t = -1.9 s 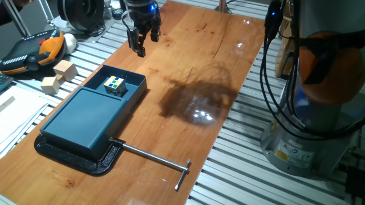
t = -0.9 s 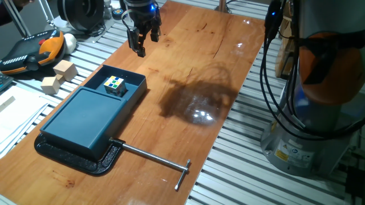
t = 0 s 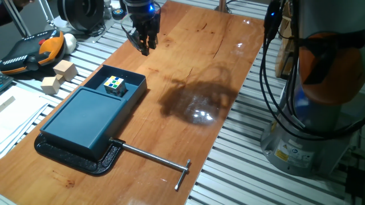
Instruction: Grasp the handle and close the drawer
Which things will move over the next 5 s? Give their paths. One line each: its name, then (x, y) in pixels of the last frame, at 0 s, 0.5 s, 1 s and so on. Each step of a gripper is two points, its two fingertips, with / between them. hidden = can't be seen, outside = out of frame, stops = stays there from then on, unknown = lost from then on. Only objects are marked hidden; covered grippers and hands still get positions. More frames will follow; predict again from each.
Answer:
gripper: (146, 54)/(152, 48) (149, 52)/(149, 52) (149, 53)/(149, 53) (150, 53)/(150, 53) (152, 53)/(152, 53) (150, 53)/(150, 53) (147, 53)/(147, 53) stops

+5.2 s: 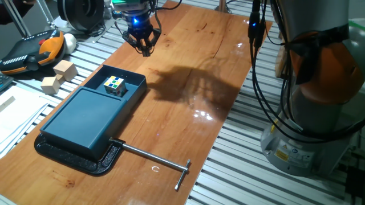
gripper: (147, 55)/(147, 55) (147, 52)/(147, 52) (146, 53)/(146, 53) (143, 57)/(143, 57) (140, 61)/(140, 61) (139, 63)/(139, 63) (138, 65)/(138, 65) stops

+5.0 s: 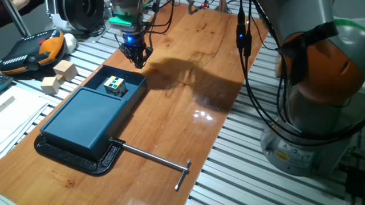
gripper: (139, 67)/(139, 67) (137, 67)/(139, 67) (133, 65)/(140, 66) (131, 65)/(138, 67) (127, 65)/(137, 70) (125, 67)/(136, 71) (123, 68)/(135, 73) (122, 70)/(134, 74) stops

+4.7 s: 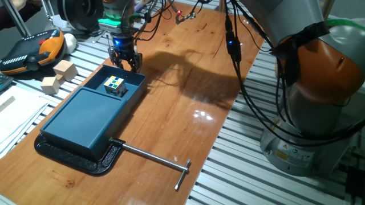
blue plastic drawer: (108, 95) (108, 95) (108, 95) (108, 95) (108, 95) (107, 96) (106, 97) (104, 98) (103, 100) (101, 102) (100, 104)
small Rubik's cube: (115, 86) (115, 86) (115, 86) (115, 86) (115, 87) (114, 87) (113, 88) (111, 89) (109, 92) (108, 93) (107, 95)
gripper: (121, 72)/(133, 76) (121, 72)/(132, 76) (121, 73)/(132, 76) (121, 73)/(132, 76) (123, 74)/(131, 76) (122, 74)/(130, 77) (121, 75)/(129, 77) (119, 76)/(127, 78) (118, 78)/(126, 80) (117, 80)/(125, 82) (116, 81)/(124, 84)

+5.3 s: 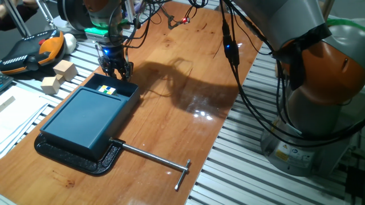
blue plastic drawer: (100, 105) (99, 106) (98, 107) (97, 108) (96, 109) (96, 110) (94, 111) (94, 113) (93, 114) stops
gripper: (115, 82)/(124, 84) (115, 83)/(123, 85) (114, 84)/(122, 86) (113, 85)/(121, 87) (112, 86)/(120, 88) (111, 87)/(119, 89) (110, 88)/(119, 90) (110, 89)/(118, 91) (109, 91)/(118, 93) stops

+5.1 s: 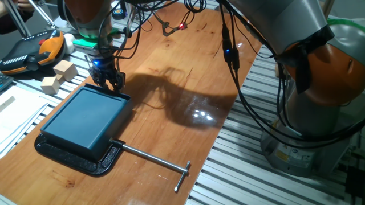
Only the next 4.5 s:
gripper: (107, 92)/(116, 95) (106, 93)/(115, 96) (106, 95)/(114, 97) (105, 96)/(114, 98) (105, 97)/(114, 100) (105, 97)/(113, 100) (104, 98)/(112, 100) (104, 98)/(112, 100) (103, 97)/(114, 100) (99, 89)/(118, 94)

